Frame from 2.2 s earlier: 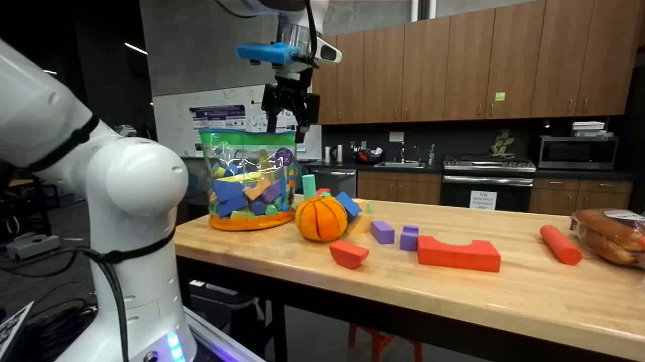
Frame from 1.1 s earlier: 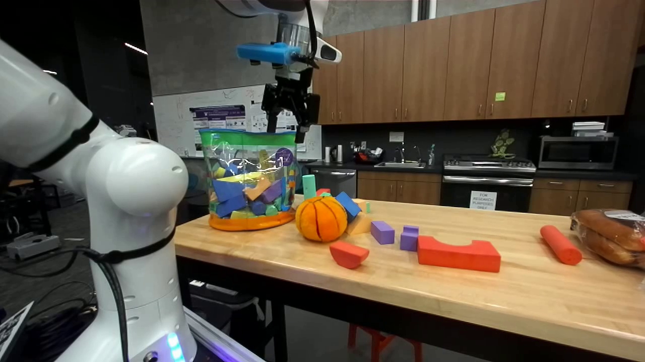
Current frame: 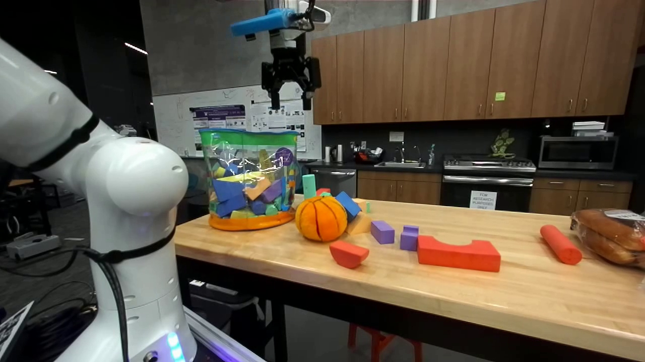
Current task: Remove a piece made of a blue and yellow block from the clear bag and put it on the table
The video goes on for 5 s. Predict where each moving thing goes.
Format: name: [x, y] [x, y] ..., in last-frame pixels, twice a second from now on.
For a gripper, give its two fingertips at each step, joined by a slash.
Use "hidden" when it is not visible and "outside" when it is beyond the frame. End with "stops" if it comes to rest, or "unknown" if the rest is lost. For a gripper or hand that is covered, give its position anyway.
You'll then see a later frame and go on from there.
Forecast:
gripper: [307, 113]/[278, 112] [309, 90]/[280, 97] [296, 90]/[269, 100] [272, 93]/[247, 105] [265, 112]/[241, 122] [280, 141]/[257, 148] [280, 150]/[255, 154] [282, 146]/[258, 149] [283, 147]/[258, 149] [282, 154]/[258, 156] [280, 166]/[255, 167]

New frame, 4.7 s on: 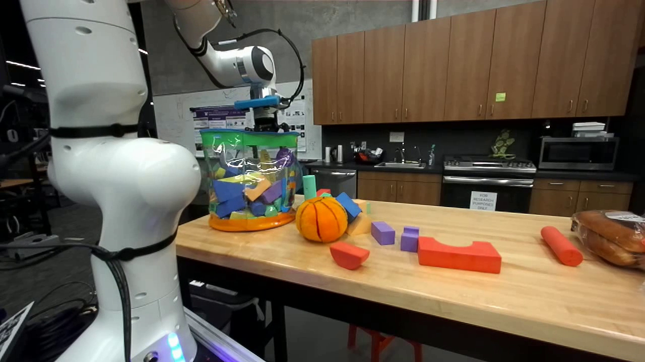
gripper: [281, 156]/[257, 159] [281, 173]/[256, 175] [285, 179]/[261, 181] [294, 178]/[271, 180] [296, 182]/[272, 184] [296, 185]/[273, 188] [295, 188]/[274, 191] [292, 189]/[282, 191] [288, 181]/[288, 181] [289, 156]/[288, 156] [291, 152]/[285, 154]

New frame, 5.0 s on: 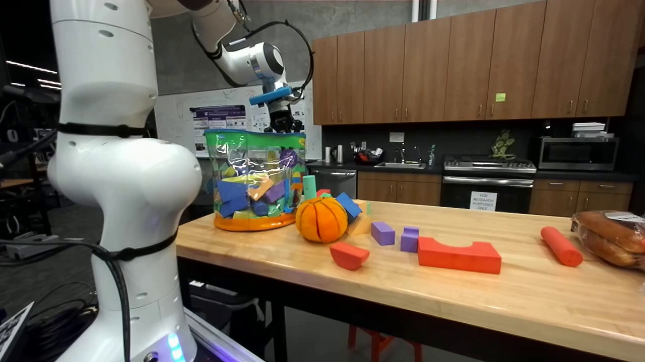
gripper: [291, 152]/[285, 154] [294, 153]/[279, 157] [295, 164]/[272, 168] [295, 184]/[272, 187] [296, 184]/[272, 187] [297, 185]/[273, 188] [296, 187]/[273, 189] [291, 190]/[278, 191] [287, 187]/[285, 187] [292, 159]/[292, 159] [289, 141]/[289, 141]

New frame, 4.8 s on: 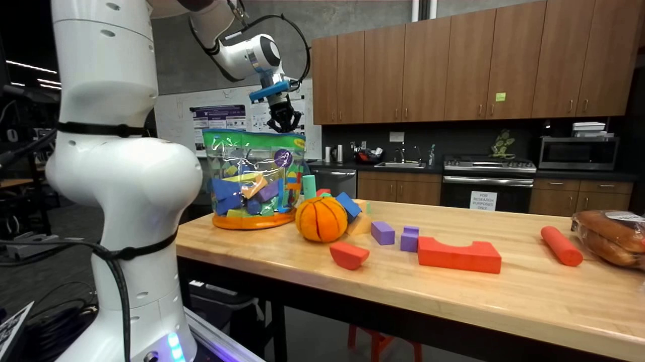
blue and yellow block piece: [240, 169] [240, 169] [240, 169] [240, 169] [240, 169] [240, 169] [241, 170] [243, 172] [247, 170] [249, 169] [256, 167]
gripper: [291, 143]/[291, 143] [282, 153]/[282, 153] [279, 166]/[273, 166] [285, 160]/[271, 163] [282, 146]/[260, 153] [266, 155]/[242, 159] [258, 171]/[234, 171] [256, 174]/[232, 172] [261, 172]/[238, 170] [255, 173]/[239, 171] [257, 171]/[245, 169]

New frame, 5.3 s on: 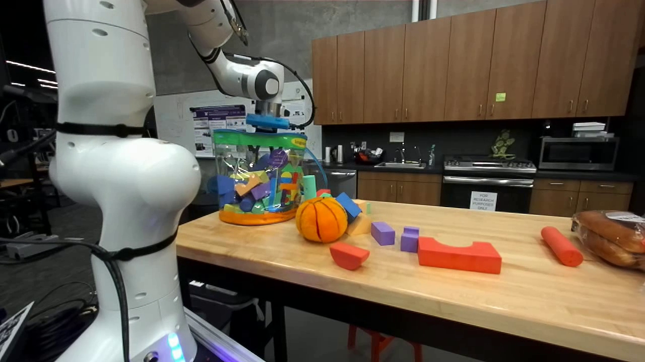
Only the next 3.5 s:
blue and yellow block piece: [263, 164] [281, 141] [291, 129] [306, 128] [324, 135] [344, 146] [372, 164] [388, 174]
gripper: [269, 165]/[256, 164] [290, 144]/[277, 145] [297, 127]/[285, 129] [313, 115]/[301, 118] [326, 127]/[315, 129] [345, 147]/[334, 146] [375, 170]/[362, 167] [394, 177]/[376, 172]

